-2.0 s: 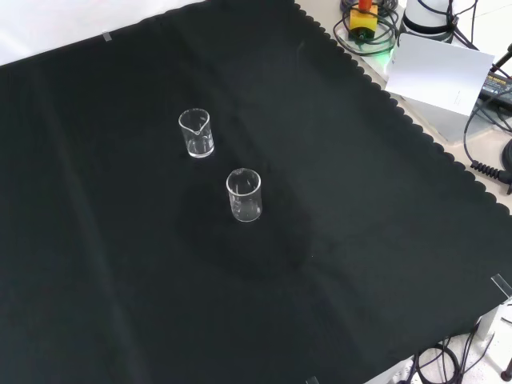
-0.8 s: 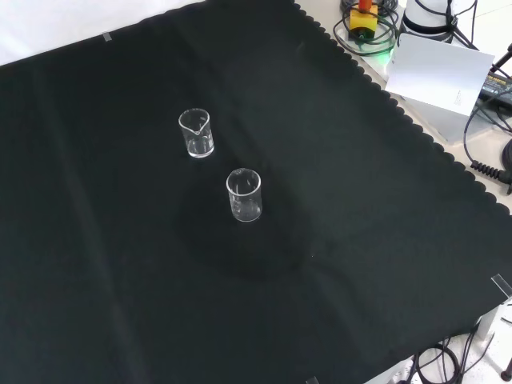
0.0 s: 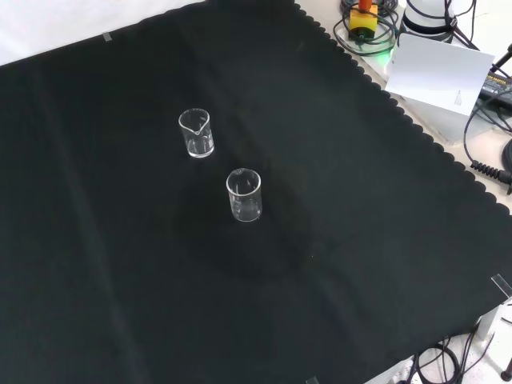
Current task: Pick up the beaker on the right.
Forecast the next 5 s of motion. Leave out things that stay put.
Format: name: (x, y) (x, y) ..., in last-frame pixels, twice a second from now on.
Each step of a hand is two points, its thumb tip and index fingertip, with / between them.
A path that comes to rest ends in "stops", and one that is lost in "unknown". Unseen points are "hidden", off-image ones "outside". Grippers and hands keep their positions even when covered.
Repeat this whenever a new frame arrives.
white five-fingered robot hand: outside (235, 38)/(178, 26) (224, 47)/(166, 34) (216, 63)/(159, 52) (214, 83)/(157, 79) (214, 94)/(157, 93) (219, 101)/(162, 105) (221, 109)/(165, 114) (219, 117)/(164, 122) (218, 122)/(164, 127) (218, 124)/(163, 131)

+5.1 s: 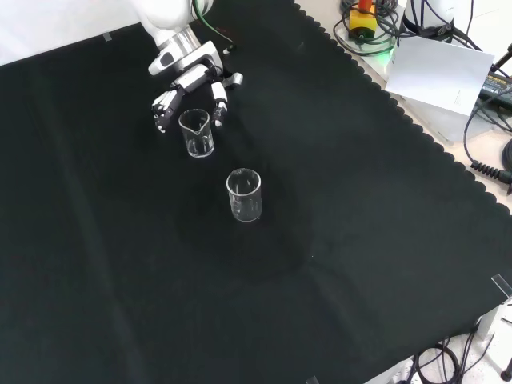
white five-fingered robot hand: (218, 125)/(163, 131) (217, 126)/(163, 133) (217, 128)/(163, 134) (217, 130)/(163, 135) (217, 133)/(164, 139) (217, 135)/(172, 140) (216, 138)/(177, 142) (216, 142)/(178, 145) (215, 143)/(175, 147) (215, 144)/(176, 149) (215, 144)/(178, 151)

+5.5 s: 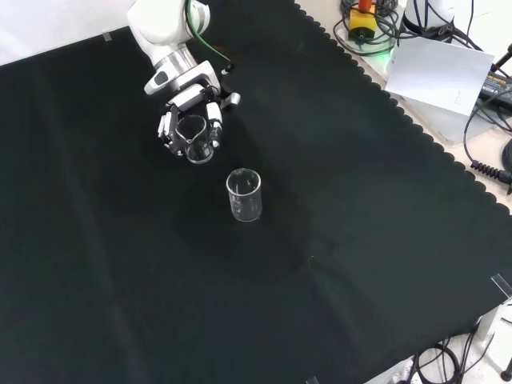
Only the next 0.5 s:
clear glass beaker with spout: (195, 139) (195, 123)
white five-fingered robot hand: (215, 145)/(180, 154) (217, 131)/(179, 137)

